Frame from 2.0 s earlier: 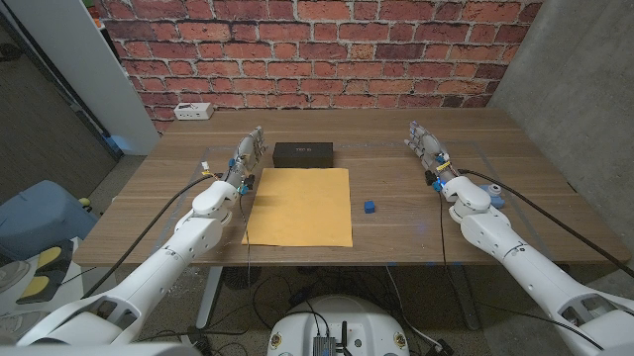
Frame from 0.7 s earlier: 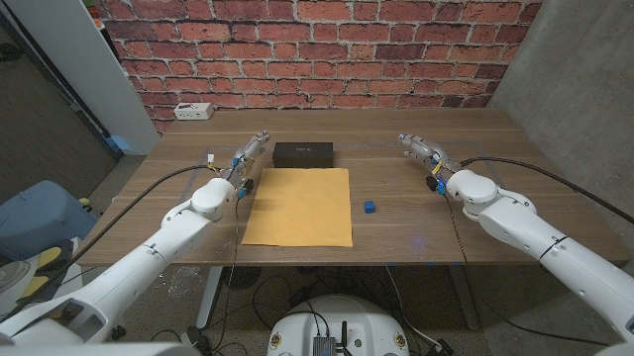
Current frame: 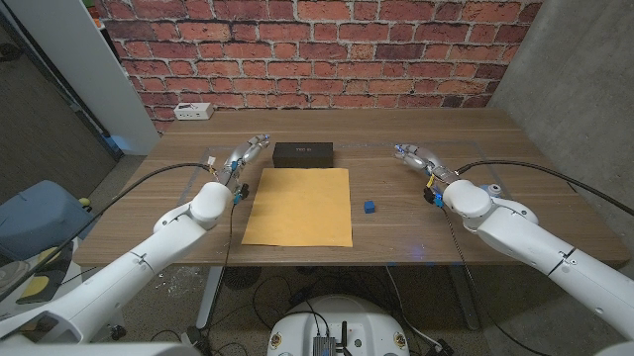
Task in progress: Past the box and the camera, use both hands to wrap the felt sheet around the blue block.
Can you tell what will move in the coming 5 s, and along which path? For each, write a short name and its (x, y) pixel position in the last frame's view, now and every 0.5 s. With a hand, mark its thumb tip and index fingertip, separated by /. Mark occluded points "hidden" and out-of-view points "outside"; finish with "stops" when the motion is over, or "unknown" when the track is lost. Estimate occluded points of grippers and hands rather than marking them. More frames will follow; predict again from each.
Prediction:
left robot hand: (266, 143)/(267, 136) (266, 145)/(267, 137) (266, 147)/(267, 139) (266, 148)/(267, 140) (265, 150)/(267, 142) (265, 151)/(267, 144) (263, 153)/(266, 146) (260, 155)/(265, 148) stops
right robot hand: (397, 155)/(396, 147) (392, 167)/(393, 155) (391, 177)/(392, 163) (391, 186)/(390, 171) (388, 193)/(386, 176) (384, 200)/(381, 181) (376, 205)/(373, 186) (372, 208)/(369, 190) (372, 211)/(369, 195) (371, 212)/(369, 199) (367, 208)/(365, 196)

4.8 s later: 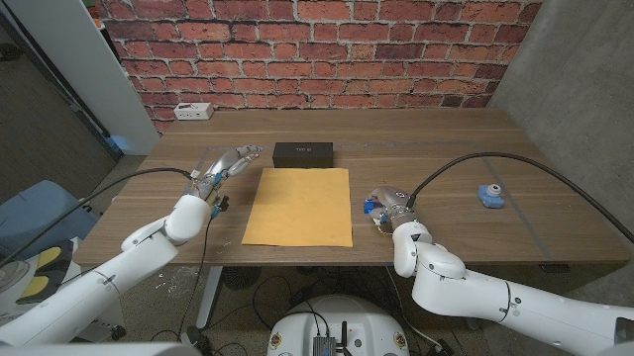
blue block: (369, 207) (362, 199) (354, 192) (341, 190) (324, 193) (309, 199) (302, 206) (303, 210) stops
left robot hand: (258, 155)/(262, 148) (256, 156)/(259, 150) (254, 157)/(257, 151) (252, 157)/(256, 152) (251, 158)/(255, 153) (249, 158)/(253, 154) (248, 158)/(252, 154) (247, 159)/(251, 155) (246, 160)/(250, 156) (246, 161)/(251, 156) (249, 164)/(252, 157)
right robot hand: (371, 212)/(369, 200) (364, 204)/(362, 192) (356, 198)/(354, 186) (344, 196)/(341, 183) (328, 198)/(324, 186) (314, 203)/(308, 192) (307, 210)/(301, 198) (306, 214)/(301, 203) (307, 216)/(301, 205) (308, 216)/(302, 203) (312, 219)/(307, 203)

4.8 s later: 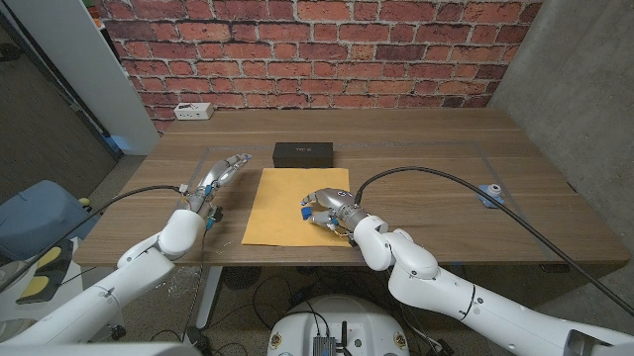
left robot hand: (246, 161)/(251, 156) (255, 169)/(256, 159) (264, 176)/(261, 162) (273, 184)/(266, 164) (272, 198)/(268, 178) (271, 213)/(270, 188) (267, 228)/(267, 201) (270, 229)/(270, 208) (273, 230)/(273, 216) (275, 230)/(276, 223) (266, 228)/(262, 210)
right robot hand: (309, 218)/(303, 203) (319, 221)/(314, 205) (328, 224)/(324, 207) (338, 227)/(335, 209) (346, 238)/(343, 220) (348, 248)/(344, 226) (346, 251)/(342, 227) (345, 249)/(341, 228) (344, 247)/(341, 228) stops

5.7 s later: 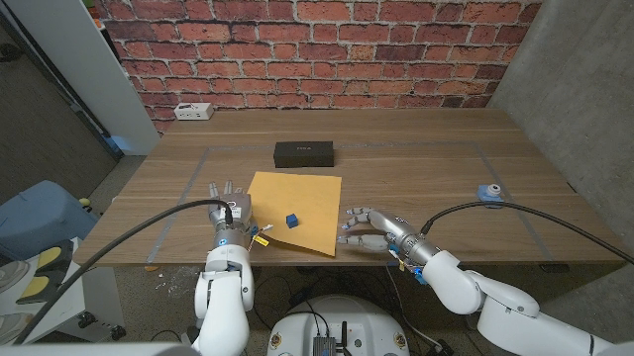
blue block: (291, 221) (294, 217) (297, 214) (297, 213) (298, 213) (299, 208) (299, 203) hidden hidden hidden hidden
yellow felt sheet: (292, 211) (296, 205) (299, 201) (299, 200) (300, 199) (300, 197) (300, 195) (298, 194) (295, 192) (293, 190) (292, 187)
left robot hand: (252, 224)/(241, 192) (252, 216)/(239, 193) (253, 212)/(251, 203) (253, 210)/(252, 202) (253, 209)/(252, 202) (254, 205)/(251, 197) (255, 201)/(251, 193) (254, 196)/(249, 186) (250, 190)/(247, 178) (251, 182)/(248, 171) (253, 174)/(250, 164)
right robot hand: (338, 240)/(344, 226) (337, 245)/(337, 225) (331, 243)/(329, 225) (327, 244)/(323, 217) (331, 241)/(330, 223) (332, 229)/(334, 216) (333, 216)/(339, 209) (333, 206)/(339, 203) (330, 198)/(336, 197) (332, 187)/(338, 185) (336, 178)/(341, 175)

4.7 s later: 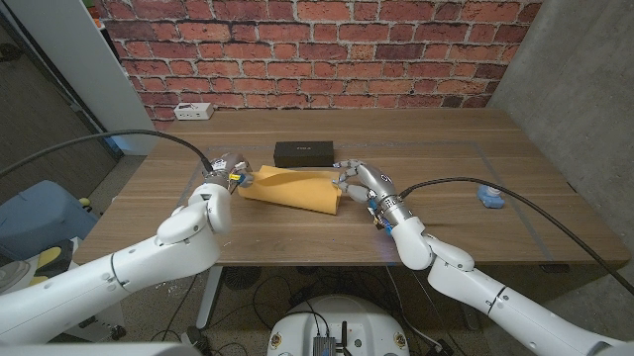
left robot hand: (253, 178)/(250, 169) (253, 171)/(251, 160) (259, 167)/(255, 156) (264, 165)/(262, 154) (269, 166)/(267, 156) (274, 163)/(267, 154) (279, 161)/(268, 153) (282, 160)/(269, 152) (282, 160)/(269, 147) (279, 158)/(268, 135) (284, 161)/(281, 145)
right robot hand: (334, 182)/(340, 179) (338, 176)/(342, 173) (340, 175)/(343, 170) (338, 175)/(341, 169) (335, 177)/(335, 162) (329, 176)/(328, 163) (322, 180)/(319, 167) (315, 200)/(313, 182) (314, 205)/(313, 190) stops

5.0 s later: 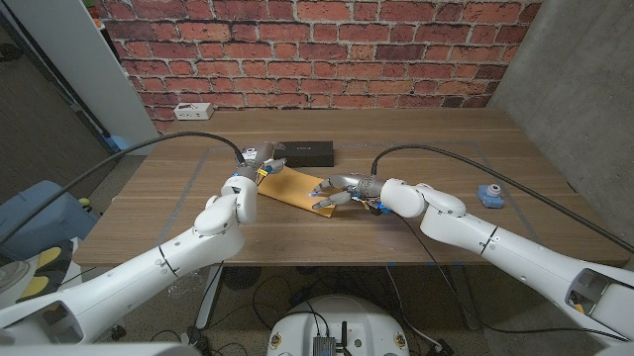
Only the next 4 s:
left robot hand: (284, 161)/(281, 145) (283, 177)/(282, 160) (284, 184)/(284, 172) (286, 188)/(284, 175) (287, 185)/(284, 172) (289, 180)/(286, 165) (291, 173)/(287, 157) (289, 155)/(282, 142) (281, 141)/(272, 130)
right robot hand: (313, 207)/(311, 194) (312, 207)/(311, 194) (313, 207)/(311, 194) (313, 206)/(311, 194) (314, 203)/(313, 191) (316, 191)/(315, 180) (320, 177)/(318, 167) (328, 157)/(326, 148) (338, 141)/(335, 132)

